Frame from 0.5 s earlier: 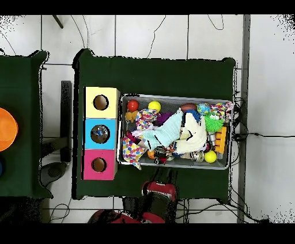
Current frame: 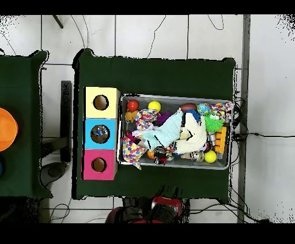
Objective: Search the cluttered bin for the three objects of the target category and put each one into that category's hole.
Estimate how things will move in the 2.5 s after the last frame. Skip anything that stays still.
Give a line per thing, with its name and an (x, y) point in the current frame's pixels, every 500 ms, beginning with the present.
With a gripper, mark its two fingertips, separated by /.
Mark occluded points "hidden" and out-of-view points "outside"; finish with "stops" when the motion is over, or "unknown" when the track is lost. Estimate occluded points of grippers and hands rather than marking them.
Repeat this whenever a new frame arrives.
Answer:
gripper: (168, 186)/(178, 187) (174, 187)/(184, 187) (180, 177)/(189, 175) (182, 166)/(191, 164) (170, 155)/(179, 153) (157, 145)/(165, 142)

